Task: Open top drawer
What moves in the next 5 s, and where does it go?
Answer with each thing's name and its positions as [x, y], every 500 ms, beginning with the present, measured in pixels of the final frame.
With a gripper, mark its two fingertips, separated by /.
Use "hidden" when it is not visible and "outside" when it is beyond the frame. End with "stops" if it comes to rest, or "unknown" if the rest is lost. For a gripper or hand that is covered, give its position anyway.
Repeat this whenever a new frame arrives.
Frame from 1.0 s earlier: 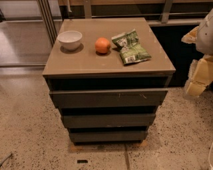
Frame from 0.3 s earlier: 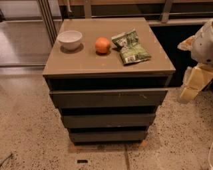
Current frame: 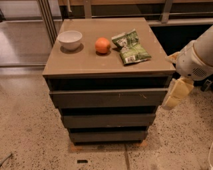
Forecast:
robot gripper with yellow fingers: [166, 59]/[166, 108] [150, 71]/[149, 113] [139, 79]/[138, 117] [136, 80]/[135, 119] [132, 82]/[132, 120] [131, 81]/[133, 117] [133, 81]/[135, 116] [134, 82]/[136, 115] [134, 83]/[136, 115] stops

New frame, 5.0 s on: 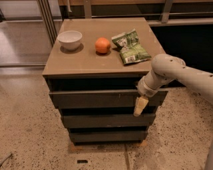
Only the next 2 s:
dark gray top drawer: [109, 97] [109, 100] [109, 102] [109, 105] [110, 110]
robot gripper with yellow fingers: [135, 85]/[136, 115] [136, 87]/[138, 118] [137, 89]/[140, 120] [138, 95]/[143, 128] [139, 101]/[147, 135]

